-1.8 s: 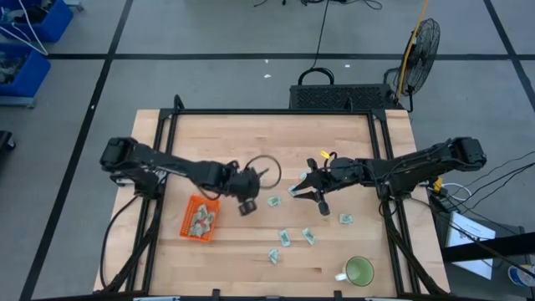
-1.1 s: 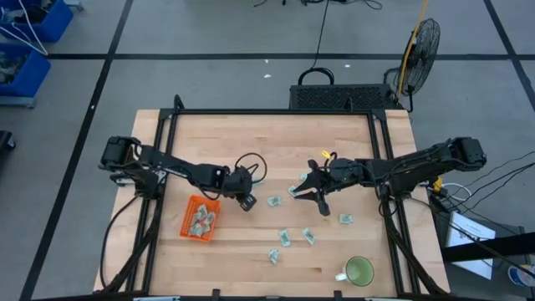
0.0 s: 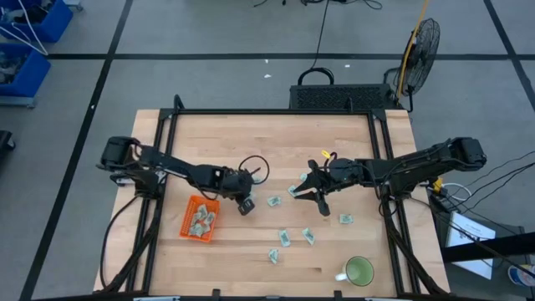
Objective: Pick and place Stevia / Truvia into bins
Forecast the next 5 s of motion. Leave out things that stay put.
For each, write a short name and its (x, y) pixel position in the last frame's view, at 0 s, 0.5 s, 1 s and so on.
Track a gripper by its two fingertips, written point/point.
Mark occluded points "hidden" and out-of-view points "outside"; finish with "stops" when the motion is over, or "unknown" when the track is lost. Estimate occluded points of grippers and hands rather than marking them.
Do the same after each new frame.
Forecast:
green and white sweetener packet: (251, 195) (219, 215) (207, 212) hidden hidden (201, 212) stops
robot's left gripper: (250, 194)/(250, 194) (227, 210)/(227, 210) (201, 208)/(201, 209) (207, 211)/(207, 212) (210, 211)/(211, 212) (228, 186)/(229, 187) (247, 176)/(249, 180) (249, 179)/(252, 183) (253, 175)/(256, 178) (252, 179)/(255, 182) (252, 180)/(252, 180)
robot's right gripper: (294, 197)/(293, 192) (295, 197)/(294, 192) (295, 197)/(294, 192) (295, 197)/(294, 192) (294, 196)/(293, 191) (293, 196)/(292, 191) (293, 196)/(292, 191) (294, 196)/(292, 191) (299, 198)/(298, 193) (316, 189)/(317, 185) (326, 195)/(327, 191)

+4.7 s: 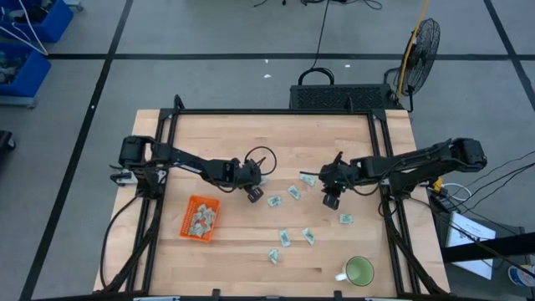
green and white sweetener packet: (262, 180) (244, 178) (213, 205) (205, 213) hidden hidden hidden hidden hidden (202, 217) (202, 217)
green and white sweetener packet: (346, 218) (346, 218) (346, 218) (346, 218) (346, 218) hidden hidden hidden hidden (275, 199) (251, 202)
robot's left gripper: (254, 180)/(254, 181) (247, 177)/(247, 177) (204, 207)/(204, 207) (188, 216)/(188, 216) (191, 209)/(192, 212) (198, 205)/(199, 209) (203, 199)/(205, 203) (204, 198)/(206, 202) (206, 193)/(208, 196) (214, 165)/(216, 168) (206, 140)/(208, 143)
robot's right gripper: (321, 190)/(323, 186) (335, 201)/(336, 197) (343, 205)/(345, 201) (342, 206)/(343, 202) (342, 206)/(343, 202) (348, 215)/(349, 210) (344, 218)/(344, 213) (343, 216)/(343, 214) (322, 215)/(322, 215) (270, 199)/(270, 199) (221, 212)/(221, 212)

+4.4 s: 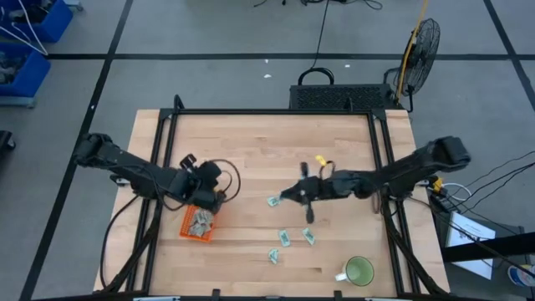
green and white sweetener packet: (280, 199) (255, 201) (231, 204) (206, 207) stops
robot's left gripper: (213, 170)/(216, 174) (208, 143)/(210, 146) (211, 137)/(214, 140) (214, 137)/(217, 140) (214, 138)/(216, 141) (217, 146)/(219, 149) (217, 147)/(220, 150) (218, 147)/(220, 150) (218, 147)/(220, 150) (218, 146)/(221, 149) (218, 137)/(220, 140)
robot's right gripper: (279, 195)/(279, 195) (228, 210)/(228, 210) (206, 212)/(206, 212) (207, 203)/(207, 201) (210, 209)/(209, 203) (264, 204)/(263, 199) (321, 189)/(322, 182) (333, 188)/(335, 183) (333, 187)/(334, 184) (308, 189)/(308, 189) (264, 194)/(264, 194)

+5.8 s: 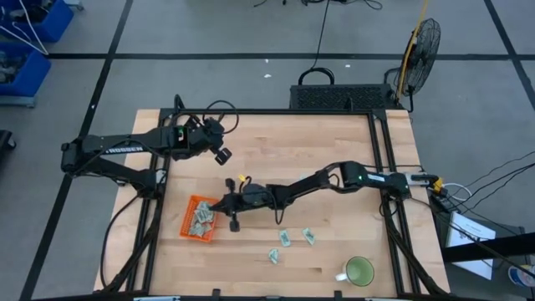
green and white sweetener packet: (308, 179) hidden hidden hidden hidden (308, 179) (307, 180) (304, 179) (301, 180) (276, 183) (228, 196)
robot's right gripper: (209, 209)/(209, 209) (209, 212)/(209, 207) (227, 207)/(226, 202) (293, 187)/(294, 184) (318, 187)/(319, 184) (313, 186)/(314, 184) (308, 190)/(309, 184) (308, 187)/(309, 182) (304, 184)/(304, 184) (281, 188)/(281, 188) (232, 206)/(232, 206)

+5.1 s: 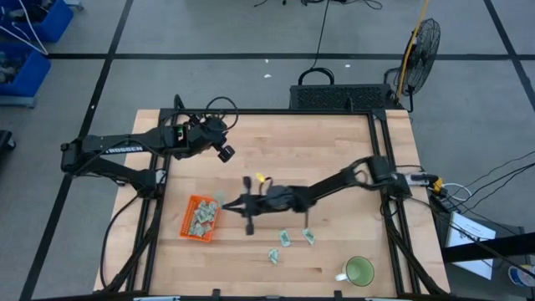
green and white sweetener packet: (219, 199) (212, 202) (207, 208) stops
green and white sweetener packet: hidden hidden hidden hidden hidden hidden hidden hidden hidden (250, 201) (220, 206)
robot's left gripper: (225, 128)/(228, 131) (224, 135)/(226, 138) (224, 136)/(226, 139) (224, 136)/(226, 140) (226, 142)/(229, 145) (227, 144)/(229, 147) (227, 143)/(229, 147) (227, 143)/(229, 147) (227, 143)/(229, 147) (229, 133)/(232, 136) (232, 130)/(234, 134)
robot's right gripper: (223, 208)/(223, 208) (215, 210)/(215, 210) (215, 213)/(215, 209) (227, 211)/(226, 206) (271, 209)/(271, 204) (293, 203)/(294, 199) (293, 194)/(294, 190) (296, 197)/(297, 193) (294, 194)/(294, 193) (247, 203)/(247, 203) (217, 208)/(217, 208)

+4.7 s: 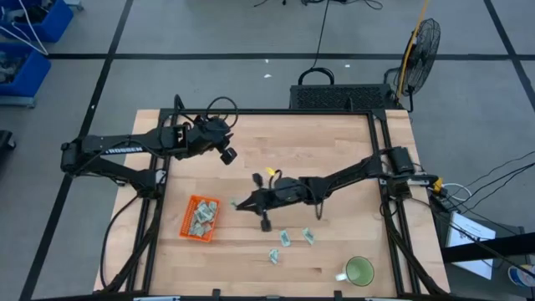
green and white sweetener packet: (235, 205) (211, 207) (208, 209) stops
robot's left gripper: (231, 131)/(233, 134) (232, 131)/(234, 134) (232, 132)/(235, 135) (232, 133)/(235, 136) (231, 134)/(233, 137) (231, 135)/(233, 138) (231, 135)/(233, 138) (238, 152)/(239, 156) (249, 176)/(249, 180) (261, 194)/(261, 198) (270, 198)/(270, 202)
robot's right gripper: (237, 207)/(236, 207) (213, 210)/(213, 210) (212, 212)/(212, 208) (222, 211)/(221, 207) (267, 209)/(267, 206) (276, 203)/(276, 197) (279, 201)/(280, 196) (276, 198)/(276, 196) (277, 200)/(277, 196) (281, 199)/(281, 198) (275, 199)/(275, 199)

